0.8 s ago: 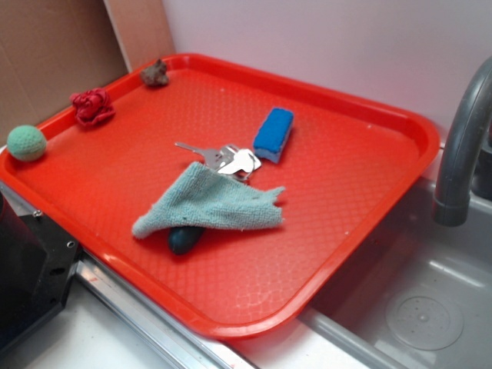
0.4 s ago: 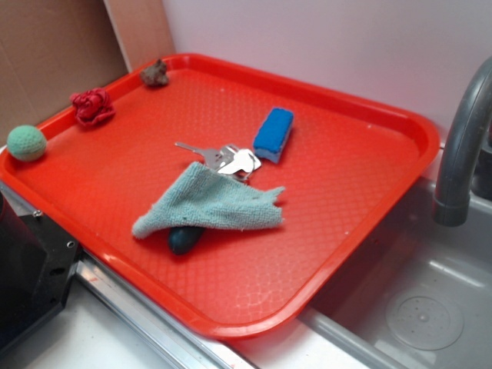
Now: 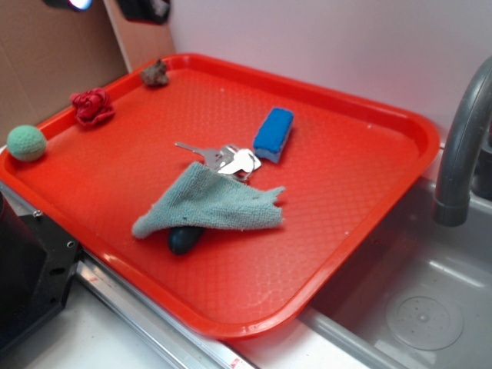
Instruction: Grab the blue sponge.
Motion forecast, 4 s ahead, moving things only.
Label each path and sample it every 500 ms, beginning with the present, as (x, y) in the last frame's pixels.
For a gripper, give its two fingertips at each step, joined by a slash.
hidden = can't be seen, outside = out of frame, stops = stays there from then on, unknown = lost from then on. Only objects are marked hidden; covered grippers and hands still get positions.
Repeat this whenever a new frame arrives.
blue sponge: (274, 135) (274, 135) (274, 135) (274, 135) (274, 135) (274, 135) (259, 115) (240, 91) (189, 40)
black robot gripper: (78, 10)/(142, 22) (162, 73)/(211, 74) (164, 72)/(211, 76) (183, 89)/(231, 96) (203, 107)/(251, 116) (222, 124)/(271, 135) (222, 111)/(268, 122) (217, 90)/(259, 102) (214, 78)/(254, 89)

